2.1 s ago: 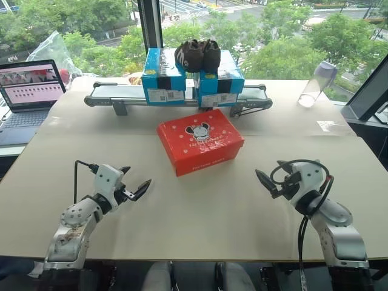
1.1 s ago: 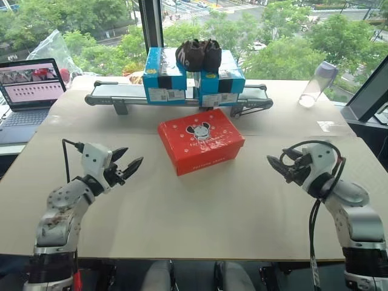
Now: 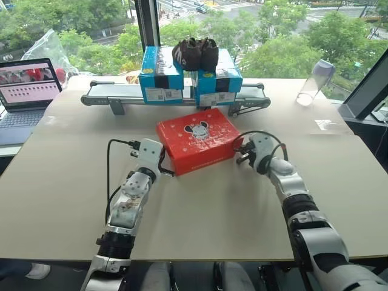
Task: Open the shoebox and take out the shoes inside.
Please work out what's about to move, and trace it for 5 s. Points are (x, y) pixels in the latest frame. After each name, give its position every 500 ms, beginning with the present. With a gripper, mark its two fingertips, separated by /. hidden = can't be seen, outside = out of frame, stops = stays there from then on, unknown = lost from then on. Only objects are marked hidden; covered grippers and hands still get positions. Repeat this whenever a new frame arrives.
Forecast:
red shoebox: (201, 142) (196, 146) (191, 152) (189, 154) (188, 156) (188, 165) (188, 177) (188, 182) stops
left gripper: (161, 146)/(165, 147) (156, 158)/(160, 159) (148, 167)/(152, 169) (134, 158)/(138, 159) (121, 148)/(124, 149) (134, 162)/(138, 163) (139, 180)/(142, 182) (136, 176)/(140, 183) (129, 160)/(134, 174) (128, 157)/(130, 190) (127, 156)/(125, 195)
right gripper: (236, 149)/(240, 147) (233, 152)/(236, 149) (233, 155)/(236, 151) (235, 157)/(238, 154) (238, 159)/(241, 156) (232, 167)/(235, 164) (233, 178)/(236, 175) (240, 179)/(243, 176) (252, 177)/(254, 175) (263, 186)/(264, 184) (253, 207)/(254, 205)

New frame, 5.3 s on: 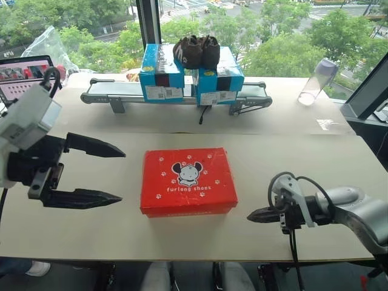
red shoebox: (188, 182) (180, 180) (176, 170) (173, 161) (173, 167) (173, 172) (175, 172) stops
grey canvas shoe: hidden hidden hidden (175, 186) (175, 186) (175, 186) (176, 184) (178, 182) (185, 160) (274, 158) (309, 163)
left gripper: (126, 156)/(122, 199) (121, 160)/(119, 202) (118, 158)/(118, 200) (114, 156)/(116, 199) (105, 150)/(111, 188) (99, 147)/(109, 181) (104, 151)/(112, 185) (109, 156)/(116, 189) (119, 155)/(123, 189) (129, 153)/(131, 187) (134, 153)/(133, 186)
right gripper: (247, 219)/(248, 217) (229, 202)/(230, 200) (212, 161)/(213, 159) (200, 130)/(200, 126) (200, 155)/(199, 140) (195, 185)/(192, 156) (190, 186)/(188, 162) (185, 187)/(184, 169) (190, 170)/(194, 156) (268, 166)/(275, 153) (297, 171)/(305, 155)

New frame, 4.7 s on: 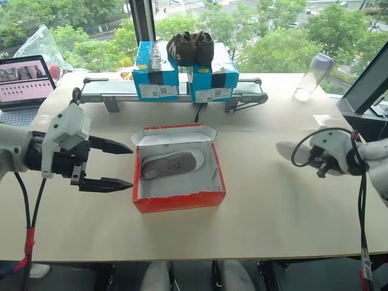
red shoebox: (178, 172) (177, 171) (177, 171) (177, 171) (177, 171) (176, 171) (173, 172) (169, 176) stops
grey canvas shoe: (309, 158) (309, 166) (301, 172) (301, 172) hidden (301, 172) (301, 172) (301, 172) hidden (301, 172) (301, 172)
grey canvas shoe: (172, 164) (172, 164) (172, 164) (172, 164) (172, 164) (171, 164) (169, 164) (164, 173) (200, 136) (254, 110) (272, 165)
left gripper: (133, 152)/(133, 186) (134, 153)/(133, 186) (132, 152)/(132, 185) (124, 155)/(127, 187) (119, 157)/(124, 190) (120, 155)/(125, 189) (122, 153)/(127, 187) (124, 153)/(129, 187) (133, 152)/(136, 184) (142, 152)/(143, 183) (143, 153)/(144, 184)
right gripper: (299, 164)/(307, 152) (295, 176)/(304, 158) (244, 159)/(254, 136) (198, 157)/(202, 131) (186, 167)/(186, 142) (181, 165)/(181, 146) (180, 154)/(181, 149) (178, 161)/(179, 157) (218, 135)/(219, 131) (270, 123)/(272, 120) (286, 172)/(288, 168)

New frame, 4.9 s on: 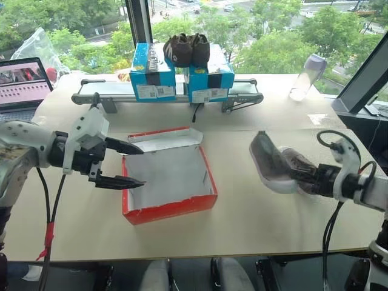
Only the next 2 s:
grey canvas shoe: (272, 164) (271, 171) stops
left gripper: (144, 153)/(145, 184) (141, 152)/(142, 183) (126, 154)/(132, 180) (98, 171)/(120, 181) (95, 187)/(125, 188)
right gripper: (285, 173)/(287, 170) (290, 166)/(292, 162) (286, 148)/(294, 145) (275, 160)/(294, 155) (270, 175)/(301, 173)

